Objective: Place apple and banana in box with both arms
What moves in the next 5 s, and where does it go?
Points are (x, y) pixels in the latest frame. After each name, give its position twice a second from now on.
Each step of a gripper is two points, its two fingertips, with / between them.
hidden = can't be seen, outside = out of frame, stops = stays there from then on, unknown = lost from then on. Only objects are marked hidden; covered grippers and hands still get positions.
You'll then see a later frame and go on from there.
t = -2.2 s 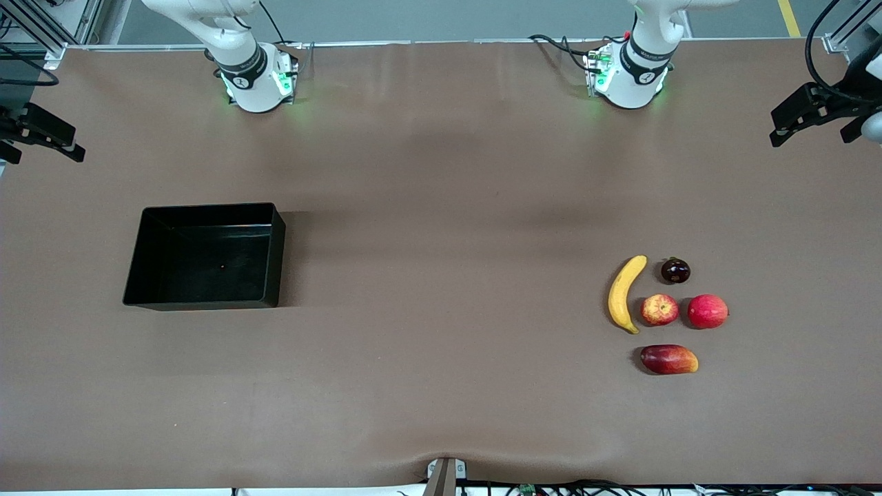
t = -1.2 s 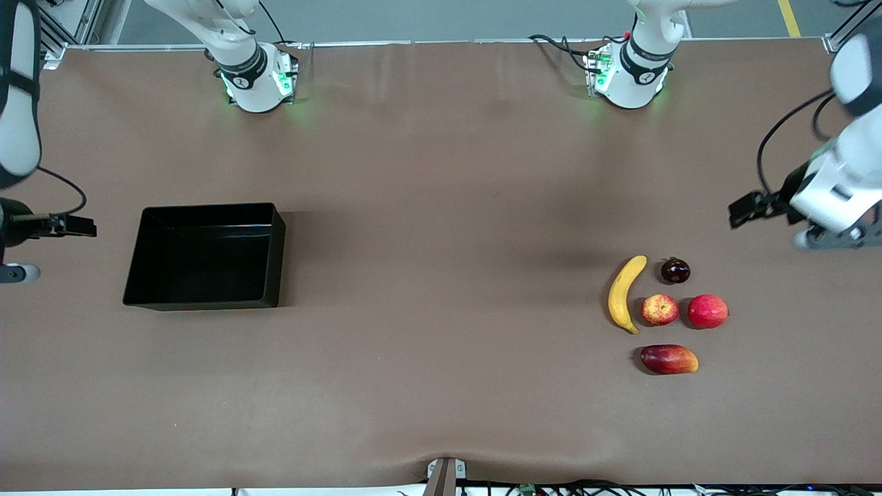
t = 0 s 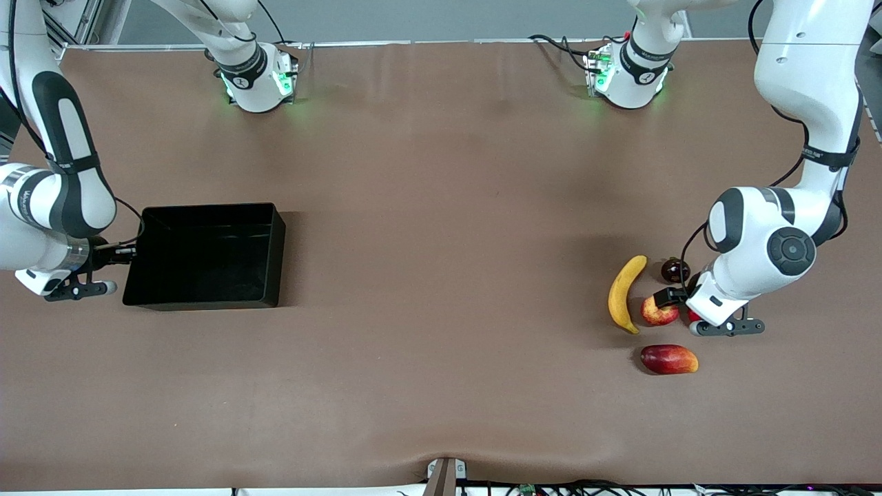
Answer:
black box: (205, 256) (251, 255) (296, 254) (342, 254) (435, 250) (480, 243) stops
red-yellow apple: (660, 309) (661, 310) (663, 312) (664, 314) (663, 299) (636, 284) hidden hidden hidden hidden hidden
robot's left gripper: (661, 305)/(700, 303) (654, 307)/(692, 305) (648, 310)/(685, 308) (654, 315)/(681, 314) (660, 301)/(690, 299) (624, 284)/(655, 280) (587, 275)/(616, 267) (547, 261)/(574, 249) (520, 246)/(546, 234) (515, 240)/(539, 228) (511, 234)/(535, 223)
robot's right gripper: (125, 259)/(145, 257) (143, 256)/(145, 256) (173, 258)/(175, 258) (272, 254)/(274, 254) (376, 245)/(378, 244) (415, 236)/(417, 236) (404, 242)/(428, 241) (273, 250)/(317, 253) (120, 221)/(165, 230) (44, 166)/(99, 174) (36, 157)/(91, 164)

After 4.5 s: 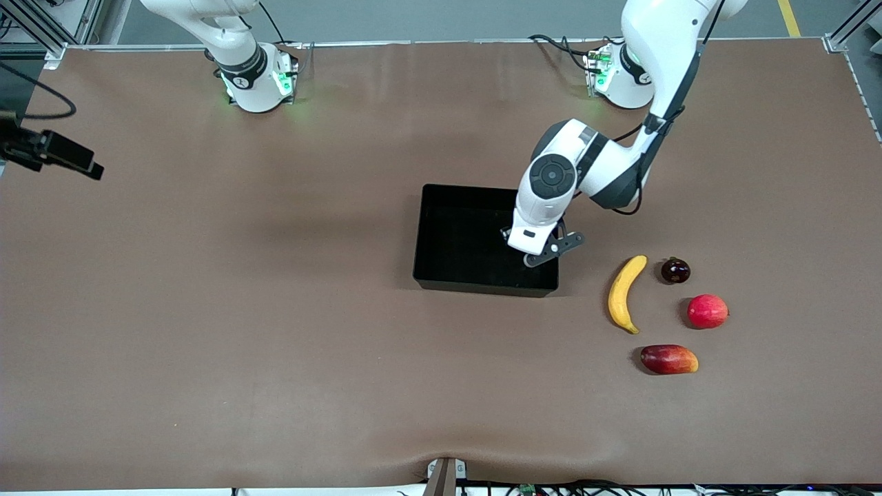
yellow banana: (623, 293) (623, 293) (623, 293) (623, 293) (623, 293) (623, 293) (623, 293) (622, 292) (616, 285) (594, 274) (530, 252)
robot's left gripper: (514, 239)/(539, 228) (511, 234)/(535, 223) (506, 235)/(529, 225) (500, 236)/(532, 222) (505, 226)/(542, 209) (593, 255)/(635, 243) (605, 278)/(645, 279) (602, 291)/(636, 299) (605, 293)/(619, 296) (580, 277)/(596, 280) (504, 250)/(520, 251)

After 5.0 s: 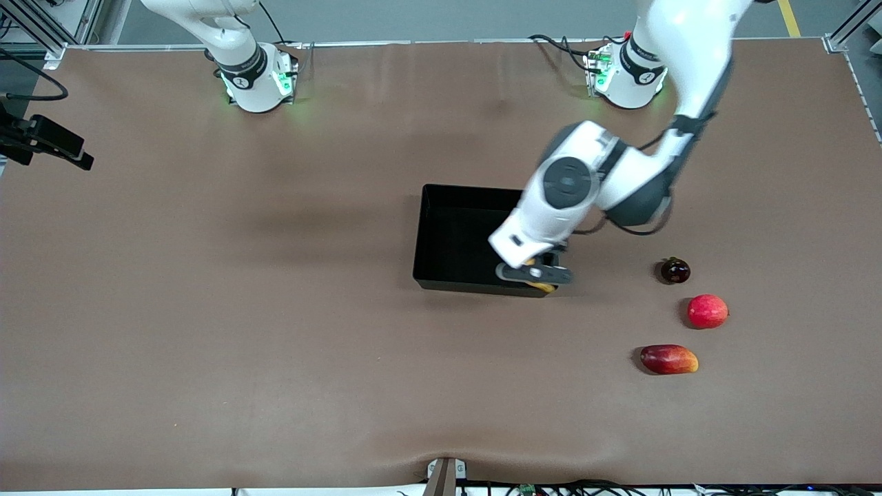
yellow banana: (535, 254) (487, 241) (465, 240) stops
robot's left gripper: (513, 253)/(529, 254) (459, 237)/(474, 237) (448, 242)/(462, 243) (444, 248)/(457, 249) (446, 251)/(460, 252) (442, 264)/(479, 268) (535, 276)/(585, 273) (614, 236)/(669, 226) (658, 183)/(716, 172) (704, 171)/(766, 166) (736, 162)/(797, 157)

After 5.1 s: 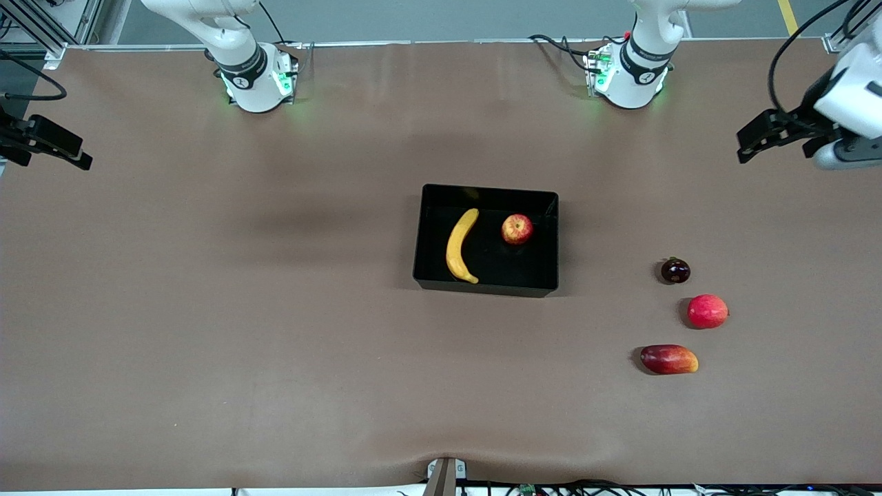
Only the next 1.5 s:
robot's left gripper: (742, 159)/(802, 153) (740, 145)/(800, 142) (733, 132)/(794, 130) (737, 132)/(798, 129)

